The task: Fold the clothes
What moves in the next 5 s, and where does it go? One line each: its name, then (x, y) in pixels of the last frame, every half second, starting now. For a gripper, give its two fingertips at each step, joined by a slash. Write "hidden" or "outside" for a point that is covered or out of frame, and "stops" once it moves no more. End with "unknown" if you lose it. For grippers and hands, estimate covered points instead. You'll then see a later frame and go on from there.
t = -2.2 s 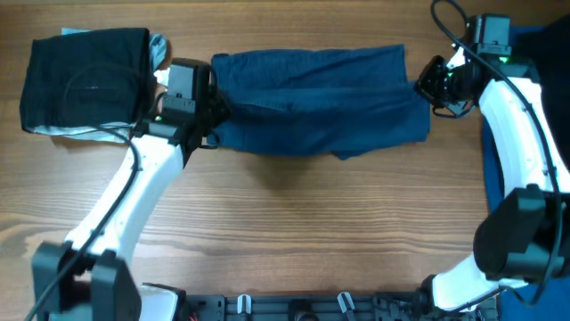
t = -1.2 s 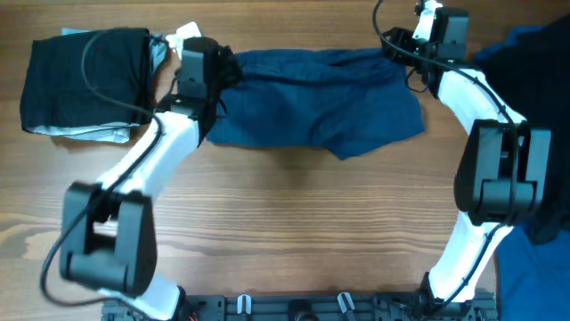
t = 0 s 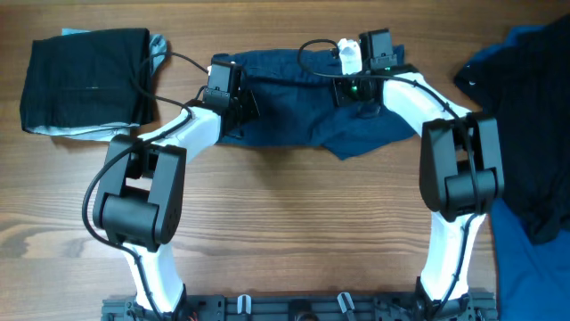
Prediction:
robot's left gripper: (251, 105)/(251, 105) (248, 105)/(248, 105) (248, 105)/(248, 105) (248, 106)/(248, 106) (245, 68)/(245, 68) (243, 86)/(243, 86) (243, 96)/(243, 96) (243, 98)/(243, 98) (242, 102)/(242, 102) stops
robot's right gripper: (331, 89)/(331, 89) (334, 55)/(334, 55) (364, 48)/(364, 48) (376, 57)/(376, 57) (401, 29)/(405, 29) (312, 66)/(312, 66) (315, 55)/(315, 54) (362, 87)/(362, 87) (352, 135)/(352, 135) (406, 119)/(407, 119) (411, 116)/(412, 116)

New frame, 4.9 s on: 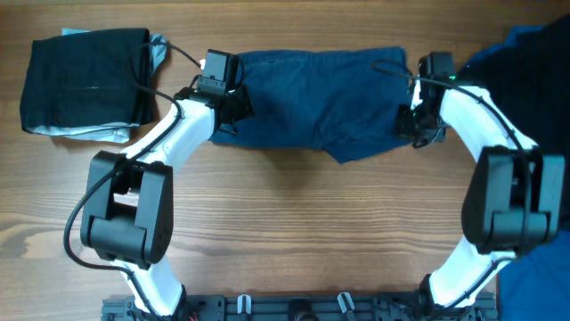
robot's left gripper: (242, 105)/(242, 105) (291, 121)/(291, 121) (308, 131)/(308, 131) (317, 99)/(317, 99) (314, 109)/(314, 109) (312, 51)/(312, 51) (295, 38)/(299, 38) (172, 97)/(203, 85) (203, 127)/(237, 117) (209, 121)/(245, 114) (219, 120)/(236, 116)
robot's right gripper: (406, 134)/(406, 134) (414, 110)/(414, 110) (408, 122)/(409, 122) stops

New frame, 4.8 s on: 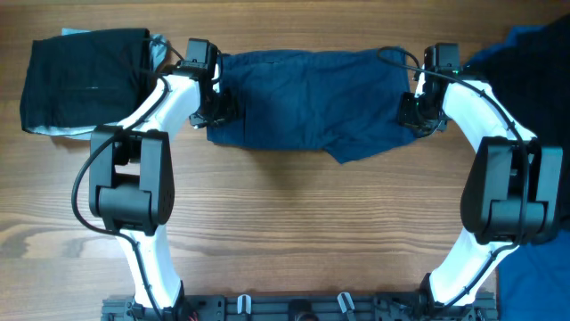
navy blue shorts: (313, 103) (313, 103) (312, 104) (306, 104) (298, 103) (284, 102) (278, 100) (278, 103) (278, 109) (289, 113) (296, 122)
robot's left gripper: (215, 121)/(239, 115) (230, 119)/(230, 119) (222, 118)/(224, 118) (221, 120)/(221, 120) (213, 99)/(214, 98) (206, 92)/(207, 92) (200, 83)/(201, 83) (202, 92)/(202, 92) (202, 91)/(202, 91) (203, 91)/(203, 91) (219, 99)/(219, 99)
robot's right gripper: (406, 121)/(410, 122) (407, 118)/(407, 119) (348, 88)/(348, 88) (308, 123)/(308, 123) (280, 143)/(280, 143) (287, 124)/(287, 124) (269, 137)/(269, 137) (254, 161)/(255, 161) (313, 104)/(314, 104) (354, 115)/(354, 115) (358, 132)/(358, 132)

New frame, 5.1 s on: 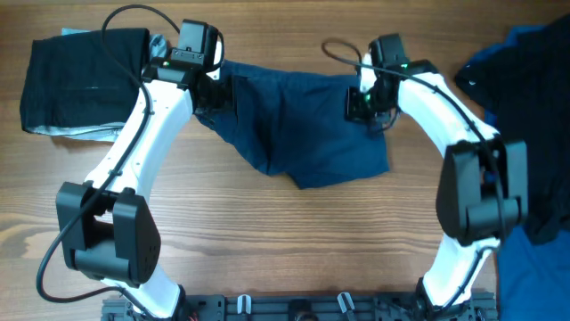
navy blue shorts: (297, 124) (297, 124) (294, 127) (289, 125) (298, 125) (310, 126) (317, 126) (325, 126) (346, 130) (352, 129) (352, 129)
robot's left gripper: (221, 99)/(221, 99) (217, 98)/(218, 98) (218, 98)/(218, 98) (217, 100)/(217, 100) (218, 100)/(218, 100) (258, 106)/(258, 106) (288, 99)/(288, 99) (313, 108)/(313, 108) (347, 120)/(348, 121) (364, 99)/(396, 124) (253, 92)/(292, 94)
robot's right gripper: (344, 114)/(344, 114) (274, 113)/(274, 113) (269, 98)/(269, 98) (256, 91)/(256, 91) (321, 81)/(321, 81) (379, 138)/(379, 138) (367, 143)/(367, 143) (394, 143)/(395, 143) (400, 141)/(400, 141) (444, 114)/(445, 114) (391, 120)/(403, 121)

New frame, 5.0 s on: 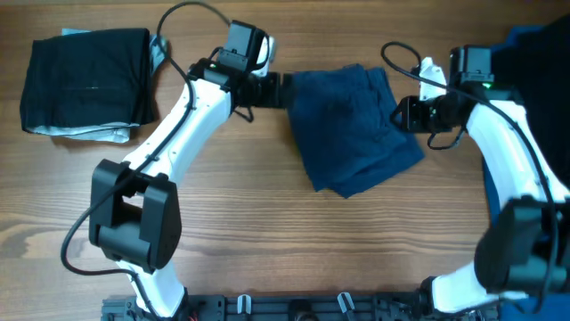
navy blue shorts: (352, 129) (292, 120) (296, 120) (295, 114) (300, 117) (307, 123) (307, 123) (307, 125) (307, 128) (307, 130) (304, 143)
robot's left gripper: (253, 92)/(292, 94) (190, 117)/(230, 105) (241, 141)/(243, 140) (239, 126)/(246, 125) (196, 83)/(214, 77) (255, 151)/(286, 140) (265, 154)/(293, 145) (272, 153)/(292, 146) (282, 151)/(282, 151) (282, 144)/(282, 144) (277, 162)/(277, 162)
robot's right gripper: (391, 120)/(403, 121) (312, 152)/(319, 155) (342, 78)/(342, 78) (347, 113)/(347, 113) (352, 133)/(361, 134) (355, 100)/(377, 98) (356, 110)/(378, 108) (347, 117)/(351, 117) (333, 131)/(333, 131) (327, 149)/(343, 151) (325, 147)/(345, 151)

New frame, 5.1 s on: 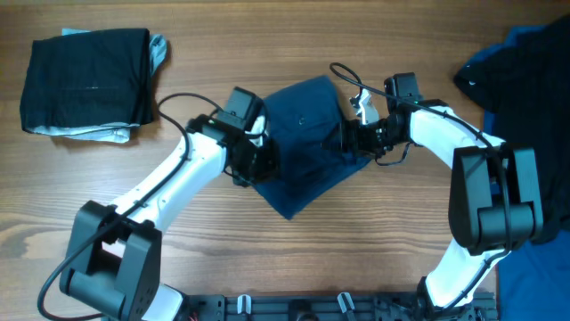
robot's left gripper: (281, 175)/(281, 175) (262, 201)/(283, 194) (276, 168)/(276, 168) (281, 197)/(281, 197) (257, 130)/(260, 130) (231, 145)/(231, 145) (227, 86)/(228, 86) (253, 126)/(253, 126) (234, 80)/(243, 79) (234, 86)/(243, 85) (231, 88)/(240, 86)
robot's right gripper: (325, 146)/(347, 151) (361, 113)/(375, 114) (352, 121)/(352, 121) (347, 145)/(348, 145) (348, 71)/(348, 71) (324, 97)/(325, 97) (324, 51)/(324, 51) (302, 103)/(302, 103) (338, 104)/(339, 105) (343, 185)/(343, 185) (349, 131)/(349, 131)

